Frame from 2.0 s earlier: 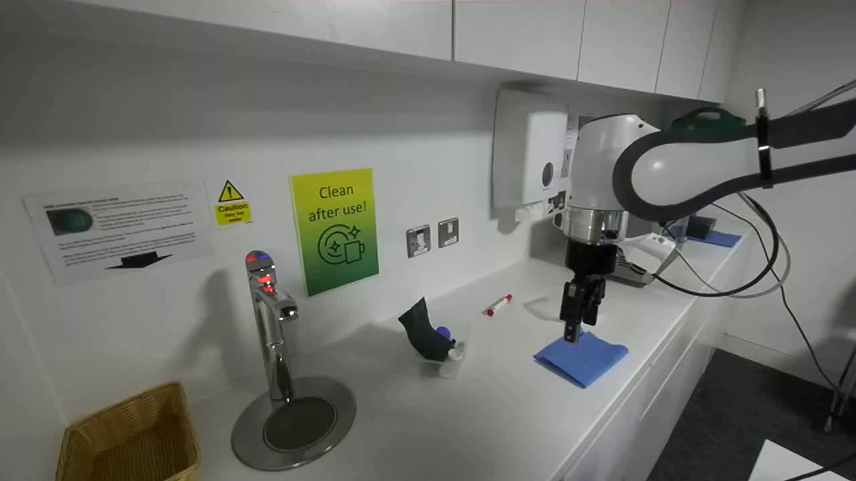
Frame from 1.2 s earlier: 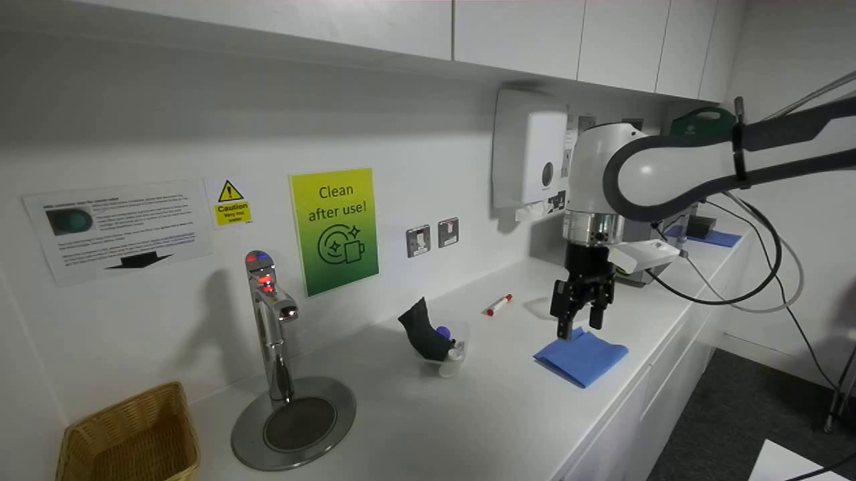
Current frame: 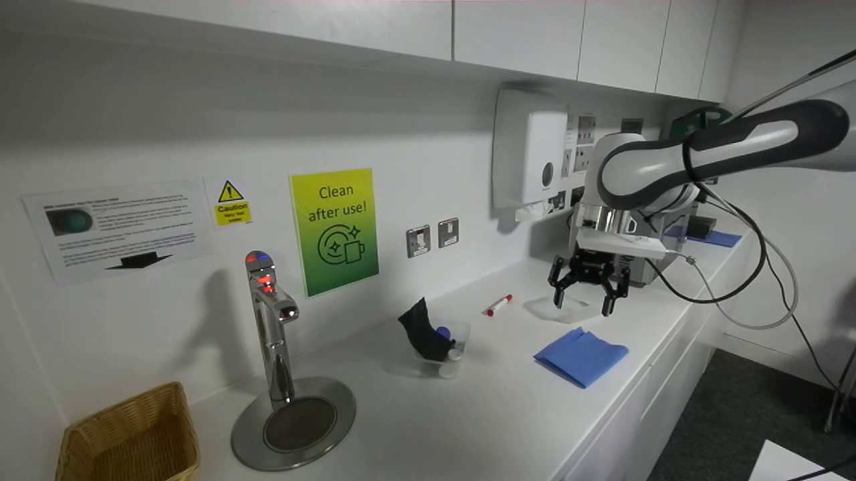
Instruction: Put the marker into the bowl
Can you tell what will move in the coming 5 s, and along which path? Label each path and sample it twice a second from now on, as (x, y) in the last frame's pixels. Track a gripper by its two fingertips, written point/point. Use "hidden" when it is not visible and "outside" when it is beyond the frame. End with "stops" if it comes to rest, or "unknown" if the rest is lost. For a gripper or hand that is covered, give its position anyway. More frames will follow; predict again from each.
gripper: (602, 314)/(559, 308) (601, 319)/(558, 309) (592, 317)/(557, 303) (582, 304)/(553, 290) (578, 295)/(551, 284) (578, 296)/(551, 286) (578, 298)/(551, 288) (562, 294)/(538, 284) (538, 284)/(514, 275) (526, 287)/(500, 280) (523, 293)/(497, 287)

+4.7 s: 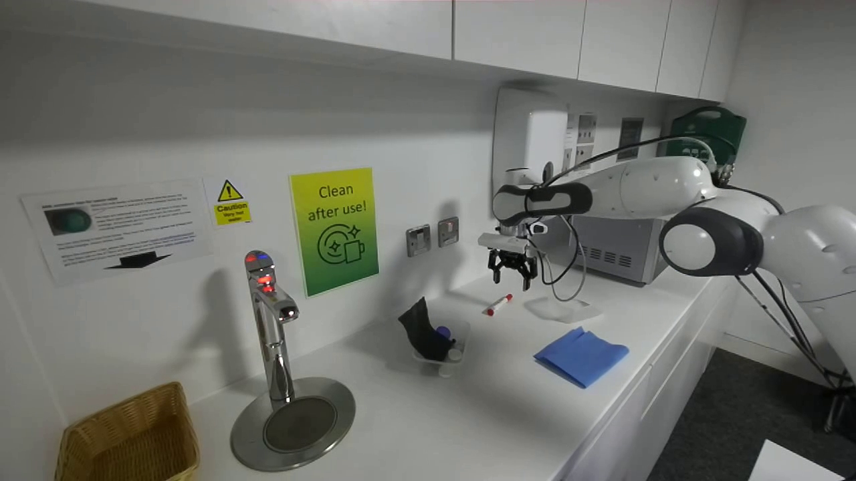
white marker with red cap: (499, 305) (499, 305) (499, 305) (499, 305) (499, 305) (499, 305) (499, 305) (498, 299) (498, 288) (503, 279) (507, 270)
gripper: (524, 290)/(498, 284) (522, 296)/(496, 290) (520, 300)/(494, 294) (518, 304)/(492, 298) (517, 305)/(491, 299) (514, 308)/(492, 303) (505, 307)/(498, 305) (503, 304)/(497, 302) (501, 290)/(495, 289) (507, 282)/(501, 280) (512, 271)/(506, 270)

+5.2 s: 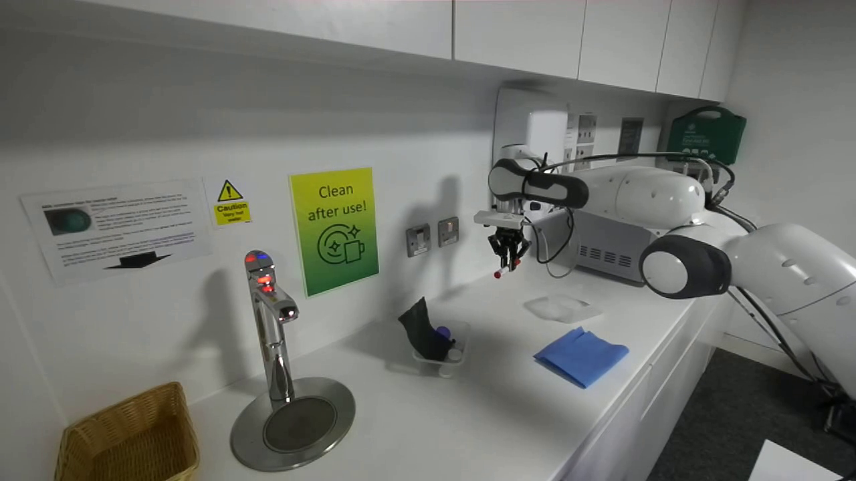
white marker with red cap: (507, 269) (507, 260) (516, 262) (536, 275) (560, 291) (578, 280) (586, 279) (588, 285) (588, 285) (586, 285) (579, 286)
gripper: (511, 271)/(505, 270) (511, 264)/(505, 263) (520, 266)/(513, 265) (534, 272)/(527, 271) (565, 295)/(558, 294) (584, 285)/(578, 283) (591, 282)/(586, 280) (594, 288)/(589, 286) (594, 288)/(589, 286) (591, 288)/(586, 286) (583, 289)/(578, 287)

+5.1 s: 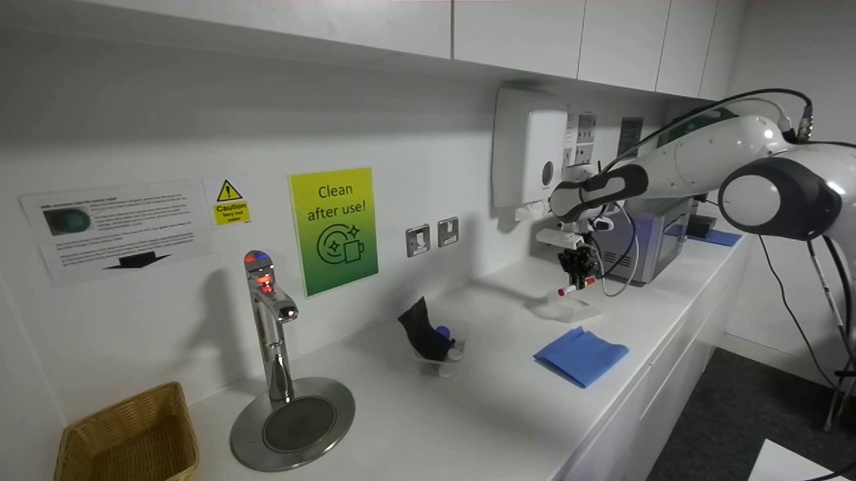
white marker with red cap: (576, 286) (568, 288) (568, 289) (570, 287) (570, 289) (570, 292) (572, 300) (574, 307) (576, 314) stops
gripper: (580, 289)/(575, 287) (571, 291)/(566, 289) (571, 291)/(566, 289) (573, 291)/(568, 289) (573, 292)/(568, 290) (573, 295)/(568, 293) (575, 300)/(570, 298) (580, 300)/(575, 297) (587, 300)/(570, 294) (585, 284)/(561, 275) (571, 267)/(541, 259)

